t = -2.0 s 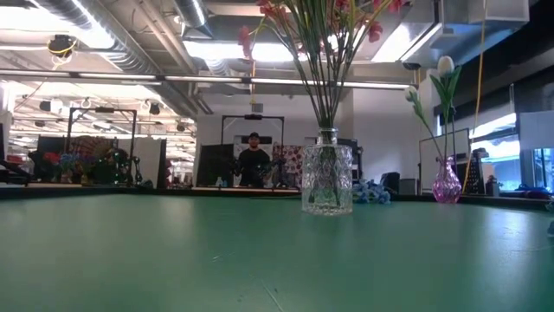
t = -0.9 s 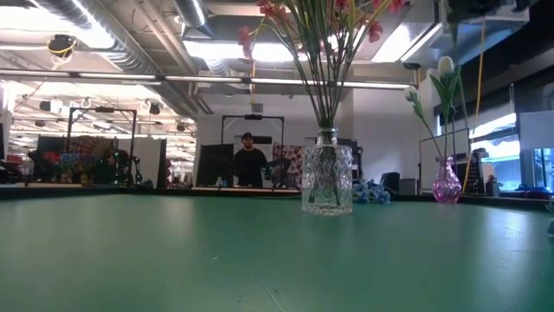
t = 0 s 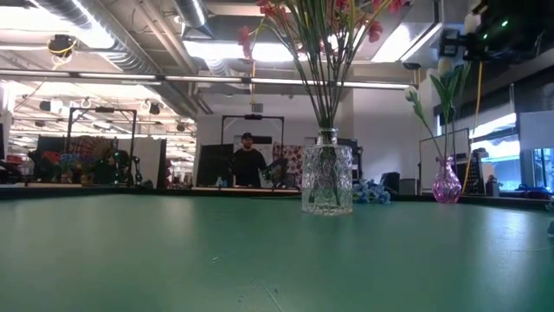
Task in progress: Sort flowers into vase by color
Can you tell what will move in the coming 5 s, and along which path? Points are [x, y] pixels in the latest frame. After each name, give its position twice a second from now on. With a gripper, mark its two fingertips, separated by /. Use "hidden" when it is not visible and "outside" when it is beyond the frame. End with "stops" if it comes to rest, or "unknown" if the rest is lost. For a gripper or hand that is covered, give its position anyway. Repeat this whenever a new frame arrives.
white tulip: [462, 81] [461, 90] [461, 107] [462, 118] [463, 117] [466, 120] [466, 115] stops
robot's left gripper: outside outside outside outside outside outside outside outside outside [152, 50]/[160, 43] [168, 100]/[170, 99]
robot's right gripper: [465, 53]/[465, 53] [469, 62]/[469, 62] [462, 85]/[462, 85] [451, 86]/[467, 90] [447, 87]/[467, 91] [450, 98]/[470, 103] [455, 81]/[475, 88] [458, 71]/[475, 85] [461, 34]/[468, 58] [446, 26]/[452, 50] [419, 32]/[427, 55]

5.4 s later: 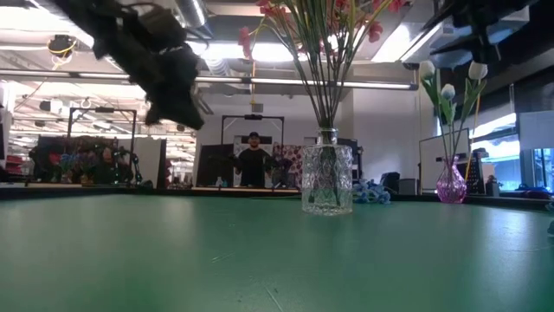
blue flower bunch: [345, 193] [345, 193] [345, 193] [345, 193] [329, 193] [287, 194] [245, 194] [244, 194] [244, 194] [237, 176] [223, 139]
robot's left gripper: [198, 128]/[200, 125] [233, 160]/[235, 158] [253, 182]/[255, 182] [256, 198]/[258, 198] [252, 207]/[252, 207] [198, 193]/[198, 193] [109, 194]/[109, 194] [200, 157]/[203, 154] [218, 200]/[225, 199] [221, 196]/[222, 196] [188, 125]/[188, 125]
robot's right gripper: [419, 32]/[428, 54] [427, 36]/[437, 56] [427, 36]/[438, 56] [427, 36]/[438, 56] [427, 36]/[438, 56] [421, 27]/[430, 47] [404, 17]/[410, 38] [405, 15]/[410, 37] [406, 6]/[410, 29] outside/[406, 13] outside

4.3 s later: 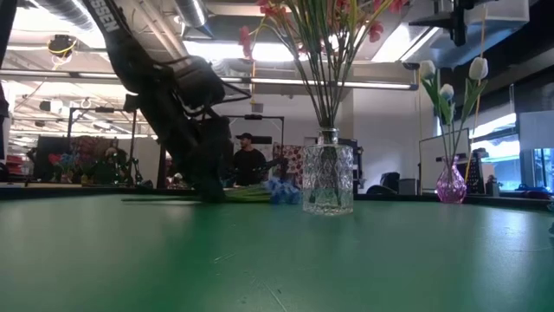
blue flower bunch: [244, 194] [227, 148] hidden hidden hidden hidden hidden hidden hidden hidden hidden
robot's left gripper: [220, 202]/[223, 202] [206, 158]/[206, 157] [179, 45]/[180, 45] outside outside outside outside outside outside outside outside
robot's right gripper: outside/[408, 23] outside outside outside outside outside outside outside outside outside outside

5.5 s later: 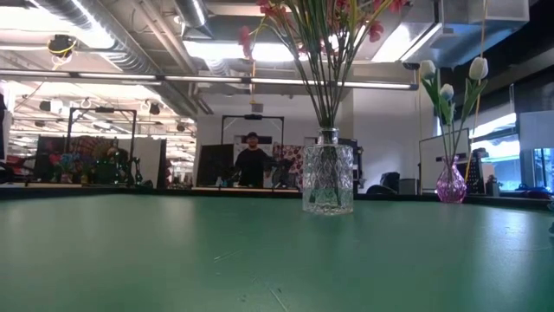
blue flower bunch: hidden hidden hidden hidden hidden [534, 8] [538, 12] [541, 20] [537, 31] [532, 43] [532, 45]
robot's right gripper: outside outside outside outside outside [535, 21]/[531, 24] outside outside outside outside outside

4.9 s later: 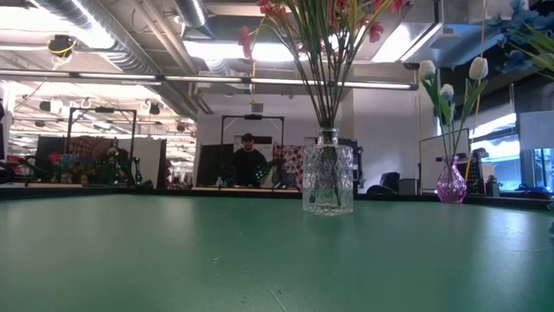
blue flower bunch: [532, 45] [532, 45] [532, 45] [532, 45] [532, 45] [532, 45] [521, 53] [527, 47] stops

